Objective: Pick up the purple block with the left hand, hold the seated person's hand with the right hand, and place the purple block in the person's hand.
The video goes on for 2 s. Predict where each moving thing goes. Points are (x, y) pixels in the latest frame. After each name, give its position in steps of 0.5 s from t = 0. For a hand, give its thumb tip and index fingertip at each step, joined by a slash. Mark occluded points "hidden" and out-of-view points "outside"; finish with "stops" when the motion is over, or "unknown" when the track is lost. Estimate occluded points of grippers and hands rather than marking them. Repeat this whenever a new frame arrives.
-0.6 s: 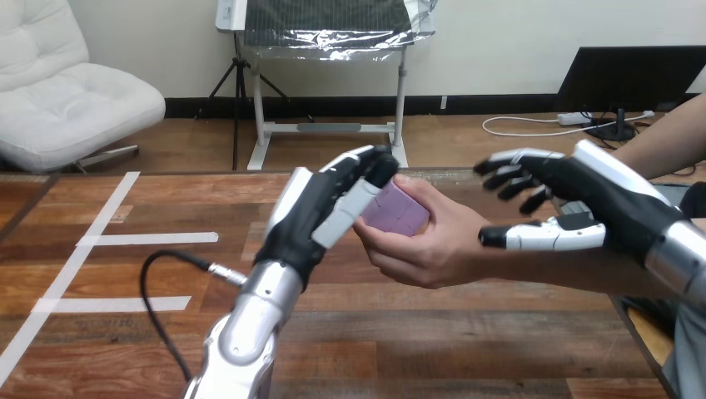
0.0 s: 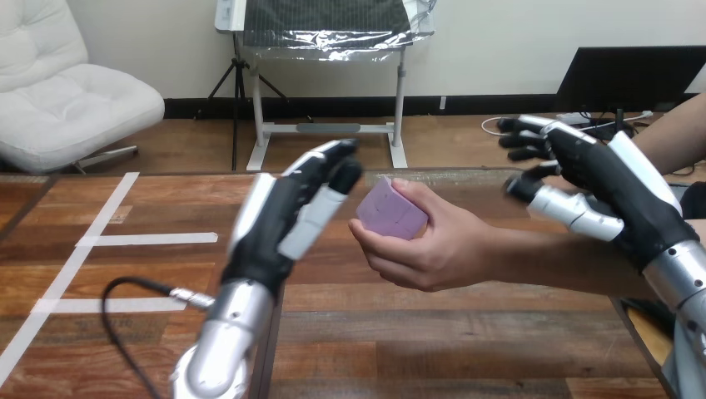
left robot hand: (353, 164)/(353, 143) (296, 158)/(300, 123) (253, 145)/(269, 98) (207, 162)/(247, 89) (164, 186)/(225, 98)
right robot hand: (507, 186)/(499, 123) (559, 144)/(515, 97) (574, 150)/(510, 85) (598, 166)/(502, 76) (618, 185)/(499, 69)

